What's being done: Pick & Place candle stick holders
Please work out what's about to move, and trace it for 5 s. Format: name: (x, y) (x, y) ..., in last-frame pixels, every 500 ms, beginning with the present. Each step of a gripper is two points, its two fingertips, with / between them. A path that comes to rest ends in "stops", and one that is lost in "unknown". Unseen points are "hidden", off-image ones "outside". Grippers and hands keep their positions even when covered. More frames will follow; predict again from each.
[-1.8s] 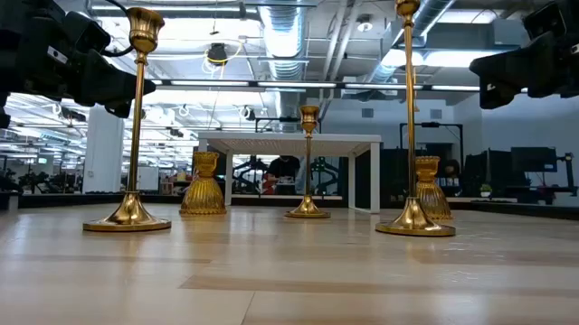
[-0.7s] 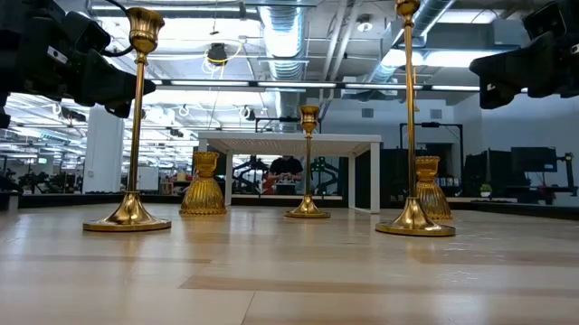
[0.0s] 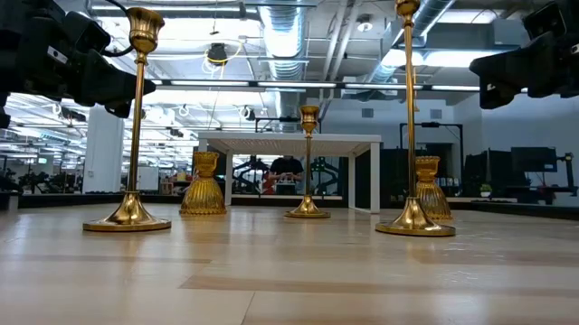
robot's right gripper: (471, 67)/(471, 67) (471, 67)/(471, 67) (471, 67)/(471, 67) (471, 67)/(471, 67) (471, 67)/(471, 67) (471, 67)/(471, 67) (471, 65)/(471, 65) (454, 76)/(454, 76) (450, 88)/(450, 88) (427, 97)/(427, 97) (416, 95)/(416, 95)

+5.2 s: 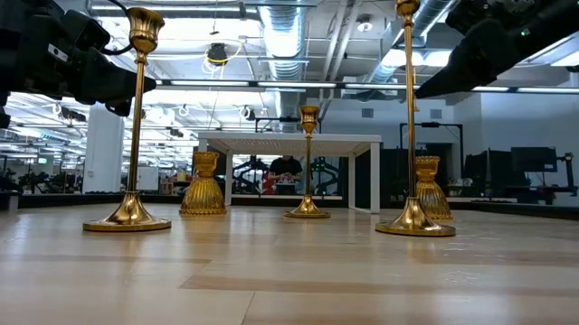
tall brass candlestick: (412, 114) (412, 114) (412, 114) (412, 114) (410, 107) (395, 60) (371, 39) (349, 49) (336, 67) (328, 86) (331, 90)
robot's left gripper: (154, 87)/(154, 87) (154, 87)/(154, 87) (155, 102)/(155, 102) (154, 127)/(154, 127) stops
robot's right gripper: (416, 95)/(416, 95) (429, 73)/(429, 73) (426, 87)/(416, 98) (416, 47)/(395, 71) (398, 56)/(394, 60) (384, 24)/(384, 25) outside (354, 20)/(354, 20) (332, 42)/(332, 42) (322, 70)/(322, 70) (326, 73)/(326, 73)

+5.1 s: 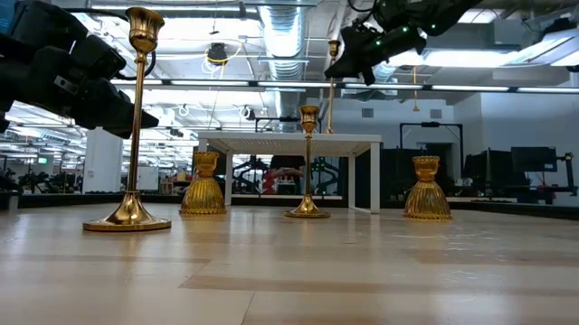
robot's left gripper: (156, 125)/(156, 125) (156, 125)/(156, 125) (156, 125)/(156, 125) (156, 125)/(156, 125) (156, 125)/(156, 125) (156, 125)/(156, 125) (156, 125)/(156, 125) (119, 105)/(119, 104) (89, 85)/(88, 85) (89, 93)/(88, 93) (96, 105)/(96, 105)
robot's right gripper: (326, 73)/(326, 73) (329, 80)/(329, 80) (328, 81)/(329, 81) (326, 80)/(329, 82) (328, 63)/(334, 70) (372, 55)/(376, 64) (404, 58)/(401, 65) (389, 88)/(388, 91) (379, 82)/(378, 83) stops

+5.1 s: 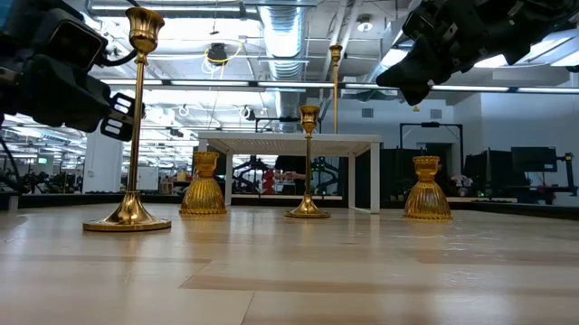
medium brass candlestick: (136, 120) (136, 120) (136, 120) (136, 120) (136, 120) (142, 122) (169, 102) (202, 76) (235, 58) (263, 70) (282, 82)
robot's left gripper: (99, 104)/(99, 104) (113, 122)/(93, 116) (130, 129)/(100, 120) (156, 140)/(125, 130) (156, 154)/(128, 147) (147, 153)/(137, 148) (168, 108)/(164, 105) (203, 88)/(201, 86) (248, 63)/(248, 61) (270, 83)/(271, 82) (291, 103)/(291, 102)

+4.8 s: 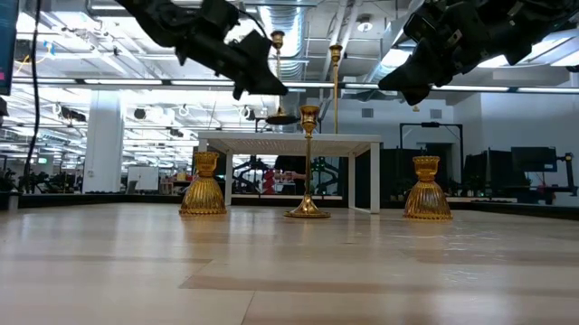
medium brass candlestick: (280, 78) (286, 88) (292, 98) (293, 98) (295, 99) stops
robot's left gripper: (287, 93)/(288, 92) (301, 111)/(301, 111) (298, 112)/(299, 112) (298, 113)/(299, 112) (301, 119)/(302, 119) (300, 120)/(301, 120) (300, 119)/(301, 119) (299, 119)/(304, 117) (280, 94)/(284, 92) (246, 78)/(246, 70) (242, 104)/(236, 96)
robot's right gripper: (381, 85)/(380, 86) (381, 84)/(381, 84) (381, 84)/(381, 84) (381, 84)/(381, 84) (382, 85)/(381, 85) (384, 89)/(384, 89) (384, 89)/(384, 89) (389, 97)/(389, 97) (394, 104)/(393, 104) stops

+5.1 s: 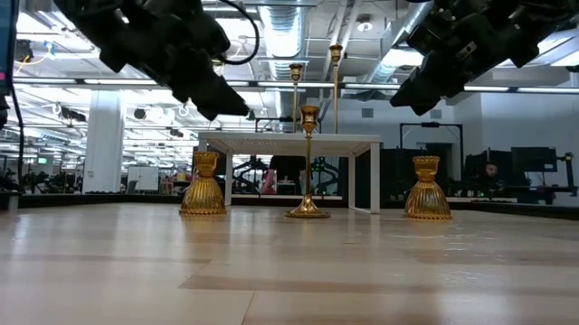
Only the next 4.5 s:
short brass candlestick: (308, 162) (308, 162) (308, 162) (308, 162) (308, 162) (308, 162) (308, 162) (308, 162) (297, 147) (263, 83)
robot's left gripper: (248, 110)/(242, 103) (272, 134)/(271, 134) (285, 136)/(288, 137) (290, 131)/(293, 131) (291, 133)/(295, 131) (297, 144)/(301, 143) (310, 148)/(315, 147) (311, 148)/(312, 148) (311, 144)/(311, 144) (269, 47)/(269, 47)

